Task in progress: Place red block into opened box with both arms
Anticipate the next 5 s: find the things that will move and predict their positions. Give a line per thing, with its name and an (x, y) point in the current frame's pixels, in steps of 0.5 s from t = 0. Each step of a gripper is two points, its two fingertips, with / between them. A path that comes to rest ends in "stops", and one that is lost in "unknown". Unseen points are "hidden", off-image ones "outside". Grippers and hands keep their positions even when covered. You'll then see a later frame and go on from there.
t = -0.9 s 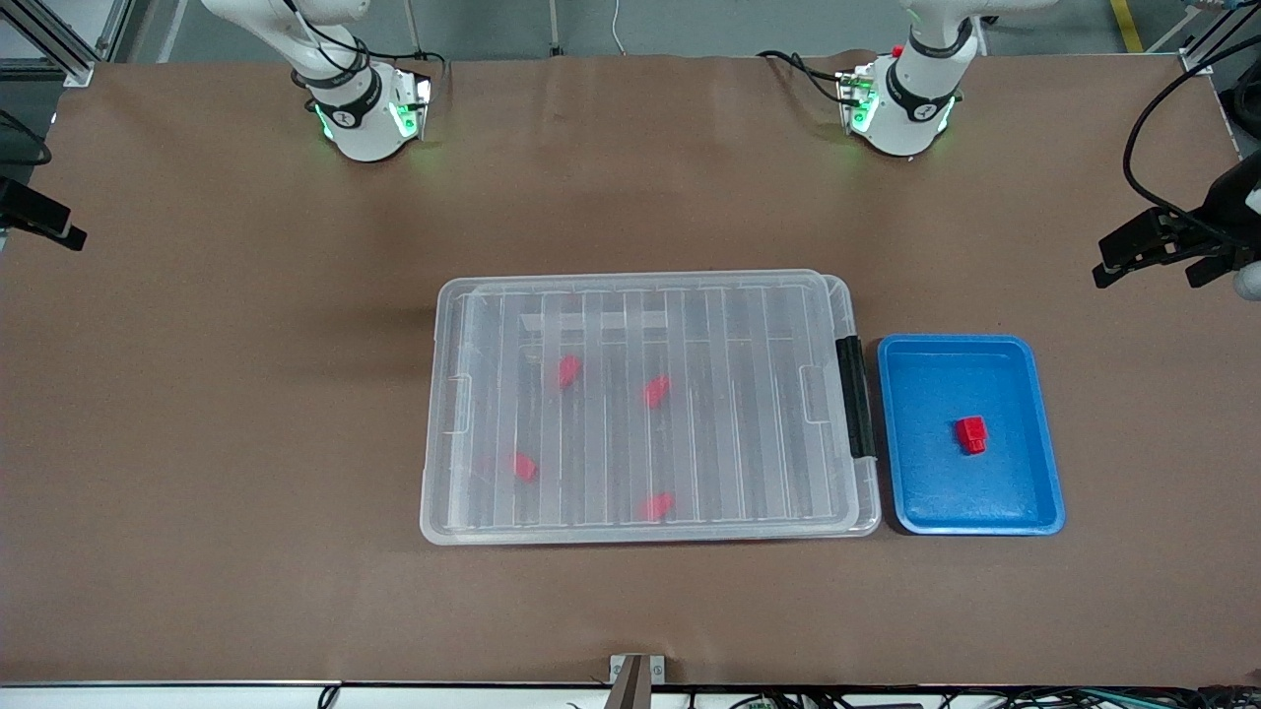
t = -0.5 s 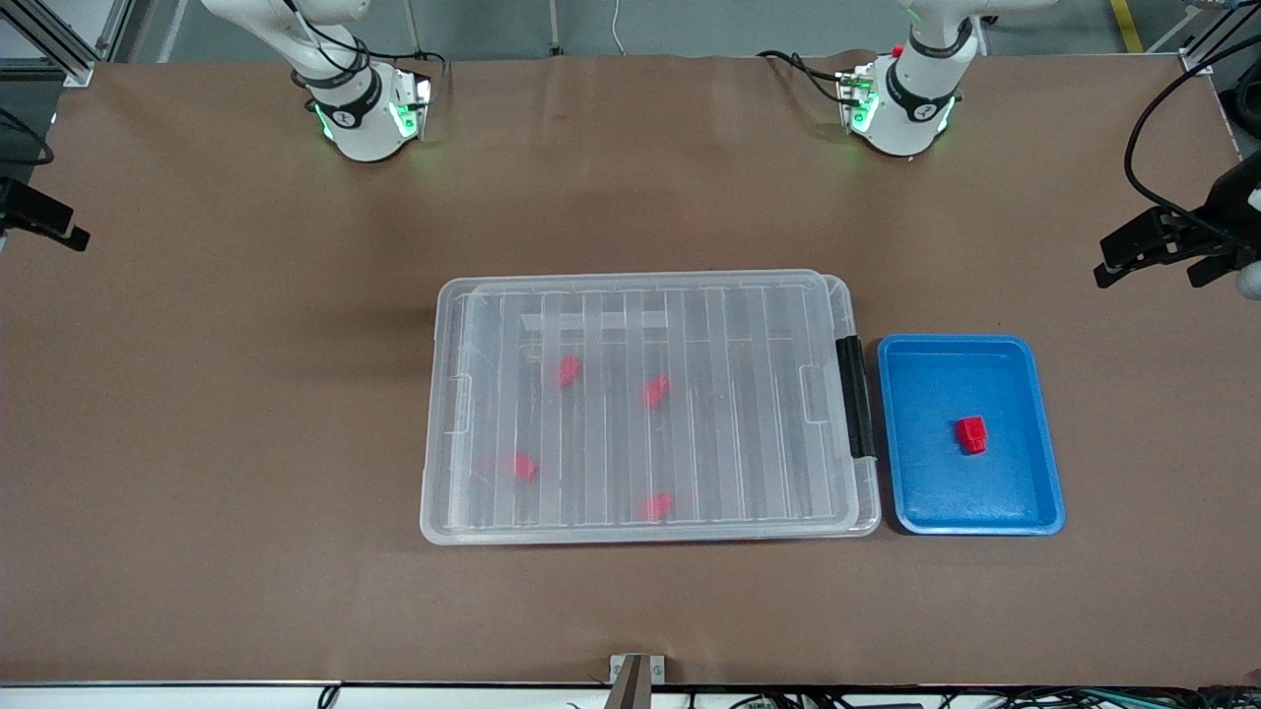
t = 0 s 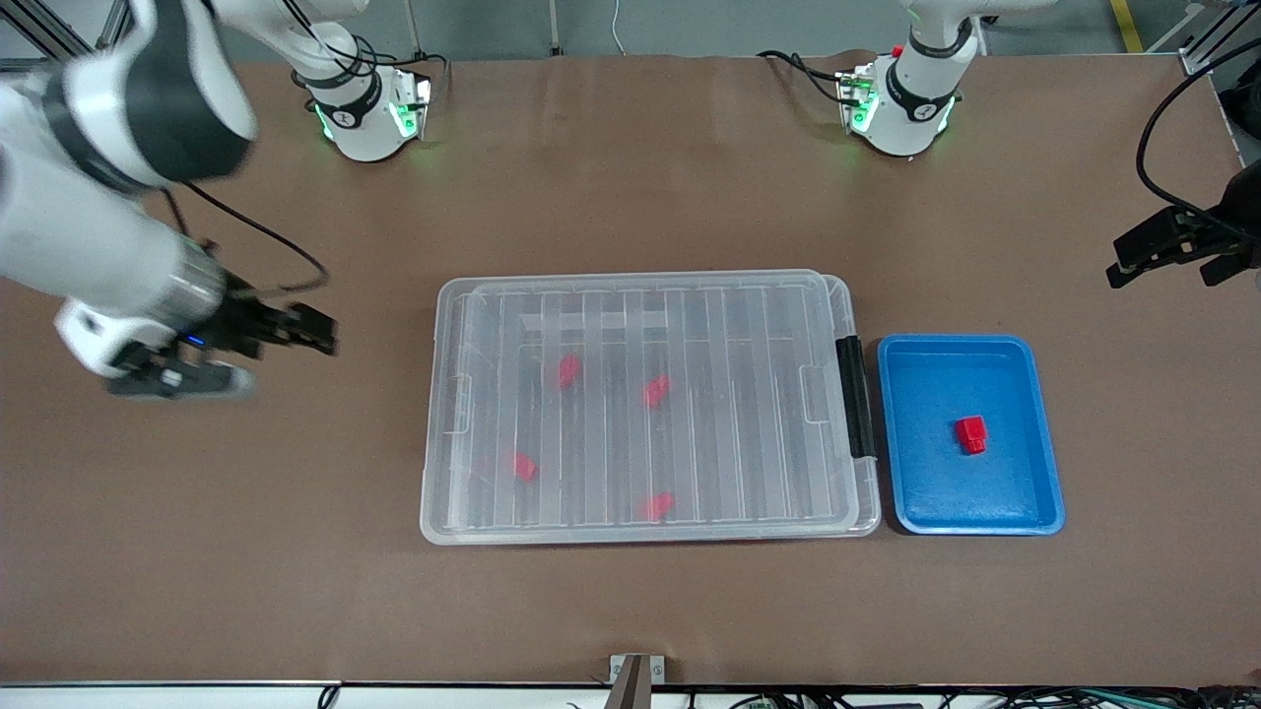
clear plastic lid: (638, 406) (638, 406) (638, 406) (638, 406) (607, 407) (571, 409) (534, 411) (513, 412) stops
red block: (971, 433) (971, 433) (971, 433) (971, 433) (971, 433) (984, 437) (1000, 441) (960, 432) (877, 414) hidden hidden
robot's left gripper: (1114, 281)/(1200, 279) (1098, 318)/(1180, 314) (1027, 404)/(1092, 400) (987, 438)/(1041, 429) (950, 444)/(997, 431) (952, 432)/(988, 422) (972, 435)/(990, 430) (978, 429)/(1000, 426) (847, 401)/(870, 401) (765, 408)/(787, 408) (745, 420)/(765, 420)
robot's right gripper: (256, 349)/(325, 345) (389, 414)/(451, 410) (380, 432)/(442, 427) (380, 438)/(441, 432) (347, 450)/(409, 441) (302, 461)/(365, 448) (269, 466)/(333, 450) (241, 469)/(306, 451) (155, 406)/(233, 408) outside/(61, 268) outside/(72, 252)

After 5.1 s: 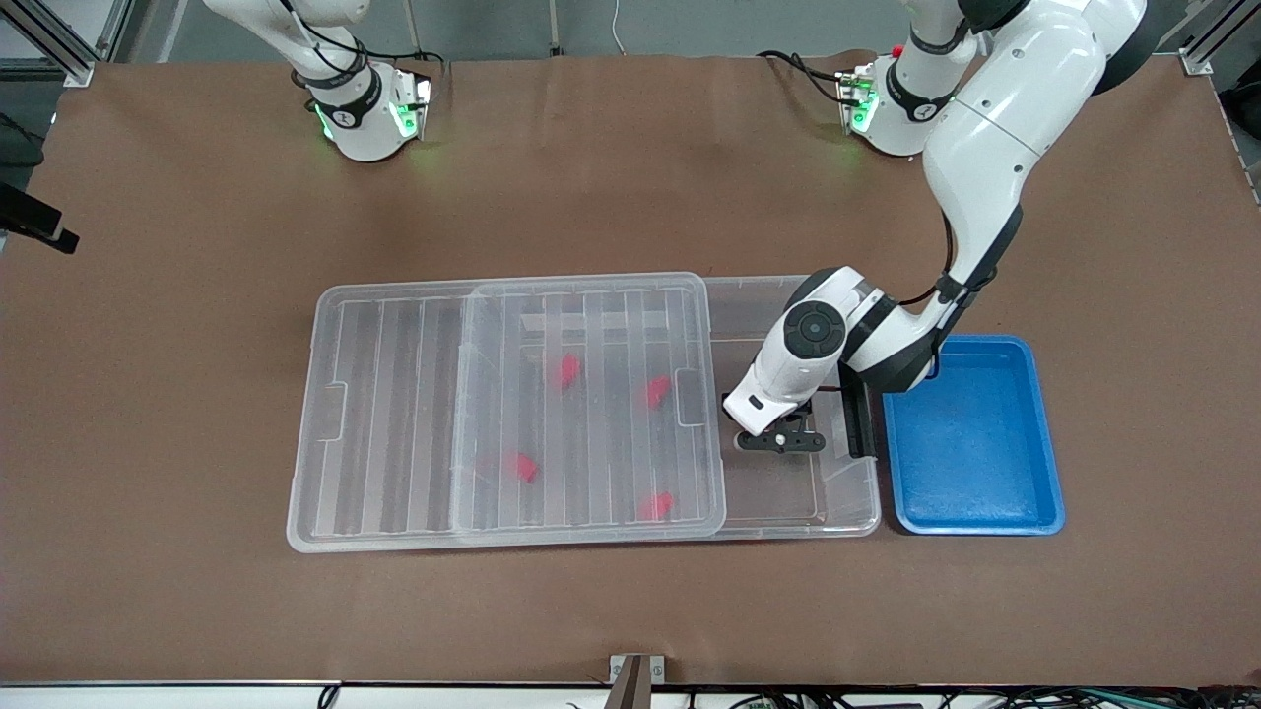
clear plastic lid: (508, 412) (508, 412) (508, 412) (508, 412) (508, 412) (511, 412) (534, 410) (572, 408) (608, 406) stops
robot's left gripper: (743, 420)/(765, 421) (742, 423)/(795, 425) (752, 396)/(812, 399) (857, 355)/(927, 364) (981, 301)/(1063, 304) (1035, 267)/(1116, 268) (1040, 294)/(1121, 292) (1066, 306)/(1148, 303) (1069, 296)/(1151, 292) (1069, 288)/(1151, 284) (1074, 284)/(1155, 280)
robot's right gripper: outside/(71, 245) outside/(61, 233) outside/(71, 233) (67, 354)/(128, 345) (233, 430)/(236, 429) (289, 433)/(290, 433) (323, 428)/(323, 428) (364, 421)/(365, 421) (401, 412)/(402, 412) (404, 412)/(404, 412) (327, 418)/(342, 414)

